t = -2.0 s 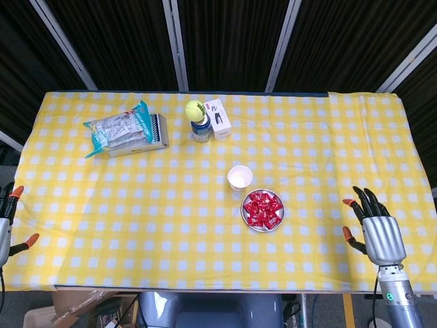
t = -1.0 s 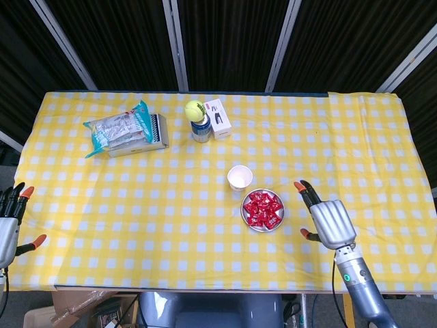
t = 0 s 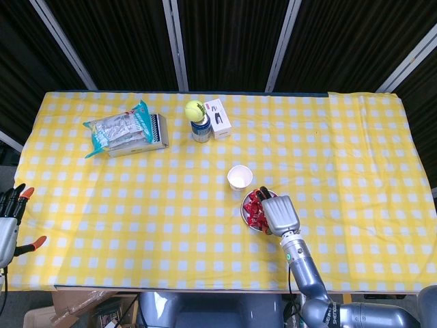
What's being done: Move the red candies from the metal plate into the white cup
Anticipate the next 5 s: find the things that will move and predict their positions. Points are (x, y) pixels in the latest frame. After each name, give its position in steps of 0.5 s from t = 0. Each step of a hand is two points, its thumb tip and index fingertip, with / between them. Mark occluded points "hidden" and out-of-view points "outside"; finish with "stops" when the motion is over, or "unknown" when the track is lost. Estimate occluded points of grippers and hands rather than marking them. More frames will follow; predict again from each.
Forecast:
red wrapped candy: (257, 197) (257, 197) (257, 198) (257, 202) (260, 208) (261, 205) (259, 200) (256, 190) (245, 177) (240, 173) (240, 174)
right robot hand: (264, 228)/(257, 193) (265, 228)/(259, 194) (264, 227)/(258, 194) (264, 226)/(257, 196) (262, 222)/(259, 201) (262, 218)/(259, 198) (261, 211)/(257, 191) (257, 199)/(254, 181) (245, 183)/(244, 170) (240, 178)/(238, 165) (240, 179)/(238, 164)

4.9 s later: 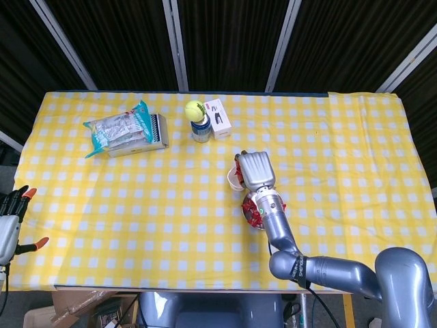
red wrapped candy: (240, 172) (239, 181) (239, 186) stops
red wrapped candy: hidden hidden hidden (277, 221) (277, 221) (277, 220) (274, 215) (271, 213) (266, 195) (247, 184) (241, 177)
red wrapped candy: (280, 208) (280, 208) (280, 208) hidden (279, 208) (277, 209) (273, 214) (272, 217) (272, 219) (272, 219) hidden
right robot hand: (240, 178)/(238, 165) (241, 179)/(237, 163) (251, 190)/(246, 169) (272, 215)/(265, 187) (282, 230)/(276, 198) (281, 230)/(276, 201) (276, 223)/(274, 207) (271, 219)/(270, 207) (266, 201)/(264, 189) (247, 188)/(246, 177) (241, 181)/(239, 170)

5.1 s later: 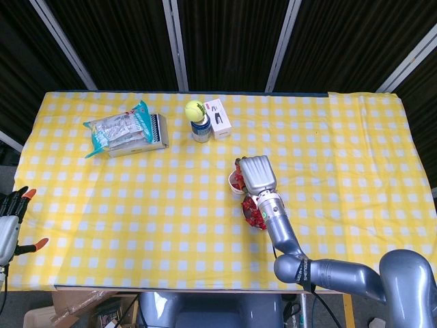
red wrapped candy: hidden (262, 204) (262, 204) (262, 204) (262, 204) (262, 204) (261, 208) (258, 210) (255, 204) (255, 193) (241, 184)
right robot hand: (240, 179)/(238, 169) (243, 185)/(238, 167) (266, 214)/(255, 180) (272, 226)/(260, 189) (270, 227)/(261, 193) (267, 225)/(262, 194) (265, 221)/(263, 200) (263, 217)/(263, 206) (261, 210)/(262, 202) (262, 200)/(262, 191) (248, 191)/(248, 182)

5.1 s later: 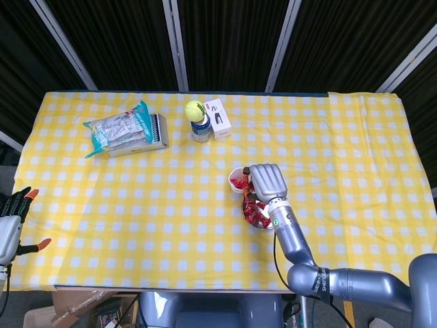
red wrapped candy: (238, 182) (229, 177) (227, 177) (229, 175) (232, 175) (232, 175) (236, 180) stops
right robot hand: (245, 189)/(245, 180) (235, 183)/(236, 175) (233, 182)/(234, 175) (234, 182)/(236, 174) (240, 182)/(241, 173) (242, 181)/(242, 173) (243, 179)/(241, 172) (239, 182)/(236, 164) (238, 188)/(234, 162) (258, 206)/(252, 178) (275, 221)/(270, 192)

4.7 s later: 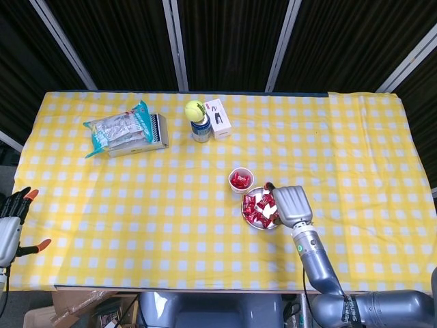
red wrapped candy: (258, 217) (258, 217) (258, 217) (259, 214) (258, 213) (259, 213) (258, 203) (253, 187) (248, 176) (245, 176) (243, 175)
right robot hand: (272, 217)/(266, 188) (277, 224)/(273, 195) (271, 220)/(266, 192) (267, 216)/(266, 197) (265, 214)/(265, 200) (265, 214)/(265, 204) (264, 207)/(265, 197) (258, 191)/(260, 182) (253, 182)/(254, 172) (249, 182)/(249, 171) (248, 180)/(244, 166)

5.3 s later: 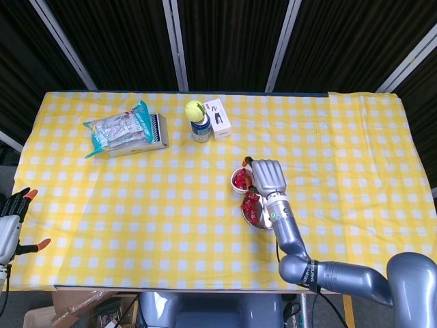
red wrapped candy: hidden (274, 218) (274, 218) (274, 218) (275, 217) (276, 216) (275, 213) (270, 211) (259, 190) (249, 182) (244, 181)
right robot hand: (248, 180)/(244, 165) (252, 193)/(249, 175) (270, 218)/(265, 196) (272, 221)/(271, 199) (271, 221)/(270, 202) (272, 220)/(272, 205) (271, 219)/(273, 208) (267, 217)/(268, 207) (256, 196)/(256, 184) (246, 188)/(245, 175) (242, 187)/(240, 174)

